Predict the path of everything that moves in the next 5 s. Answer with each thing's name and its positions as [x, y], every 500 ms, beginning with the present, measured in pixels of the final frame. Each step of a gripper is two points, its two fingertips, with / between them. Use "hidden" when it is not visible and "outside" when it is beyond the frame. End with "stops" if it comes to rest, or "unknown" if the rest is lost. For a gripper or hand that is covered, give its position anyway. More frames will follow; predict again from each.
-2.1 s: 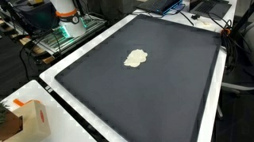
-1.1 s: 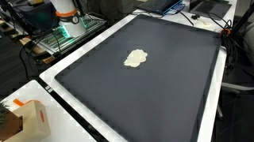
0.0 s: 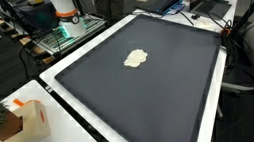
white scraper with markers: hidden hidden hidden hidden hidden [139, 0] [143, 10] [141, 26] [142, 35] [141, 40] [140, 44]
gripper: outside outside outside outside outside [141, 2]/[141, 1] [140, 18]/[140, 17] [139, 30]/[139, 29] [140, 37]/[140, 36] [140, 41]/[140, 41] [139, 43]/[140, 43]

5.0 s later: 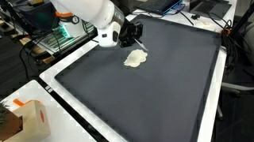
white scraper with markers: [140, 44] [139, 46] [136, 47] [133, 42] [131, 34] [131, 22] [130, 10] [130, 7] [127, 14] [121, 25] [116, 34]
gripper: [139, 43]/[140, 43] [139, 45]/[139, 44] [137, 47]/[137, 46] [132, 44]/[132, 44] [129, 36]/[129, 36] [128, 25]/[129, 25] [129, 14]/[129, 14] [129, 10]/[130, 10] [126, 17]/[126, 16] [118, 30]/[119, 30] [114, 37]/[114, 37]

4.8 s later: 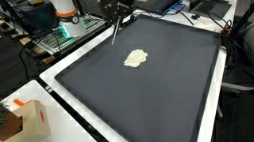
white scraper with markers: [116, 31] [116, 37] [116, 44] [117, 47] [119, 48] [122, 49] [125, 47] [129, 44] [131, 38] [134, 33] [136, 29]
gripper: [114, 35]/[115, 35] [114, 41]/[115, 41] [114, 46]/[115, 47] [114, 48]/[115, 49] [116, 50]/[116, 50] [118, 51]/[119, 51] [123, 50]/[123, 50] [127, 46]/[128, 47] [130, 41]/[130, 41] [134, 35]/[134, 36] [139, 31]/[139, 31]

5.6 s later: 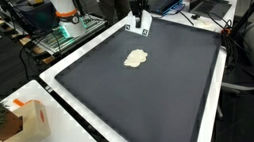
white scraper with markers: [139, 23] [138, 19] [138, 15] [138, 14] [137, 19] [135, 35] [139, 40] [141, 45] [141, 46] [141, 47] [137, 48]
gripper: [139, 28]/[139, 28] [138, 24]/[138, 24] [138, 20]/[138, 20] [138, 19]/[138, 19] [138, 20]/[138, 20] [136, 41]/[137, 41] [143, 48]/[143, 48] [141, 49]/[142, 48] [142, 50]/[142, 50] [142, 51]/[142, 51] [139, 51]/[139, 51]

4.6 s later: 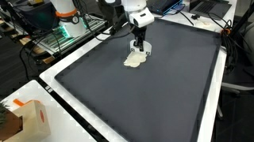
flat cream dough: [135, 58] [132, 60] [129, 59] [129, 59] [133, 59] [132, 59] [128, 59] [123, 58] [122, 57] [122, 57] [130, 56]
white scraper with markers: [141, 47] [136, 48] [132, 47] [133, 47] [138, 47] [137, 47] [131, 46] [124, 45] [122, 45] [121, 45] [131, 44]
gripper: [142, 51]/[142, 51] [138, 52]/[138, 51] [132, 51]/[132, 50] [134, 51]/[134, 51] [141, 51]/[141, 51] [138, 51]/[139, 51] [129, 49]/[129, 49] [125, 49]/[125, 48] [121, 48]/[121, 48] [122, 48]/[122, 48] [133, 47]/[133, 47]

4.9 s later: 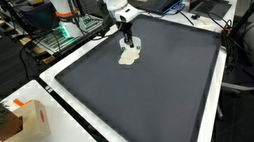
flat cream dough: [129, 56] [130, 58] [130, 59] [128, 59] [124, 59] [121, 60] stops
white scraper with markers: [130, 43] [133, 46] [132, 47] [129, 47] [124, 47] [119, 47] [115, 46] [115, 46] [117, 46] [120, 46] [121, 45]
gripper: [132, 47]/[132, 47] [135, 50]/[135, 50] [134, 51]/[135, 51] [130, 51]/[131, 51] [126, 51]/[126, 51] [122, 51]/[122, 50] [116, 51]/[116, 50] [116, 49]/[116, 49] [118, 50]/[119, 50] [123, 50]/[123, 50] [123, 48]/[123, 48]

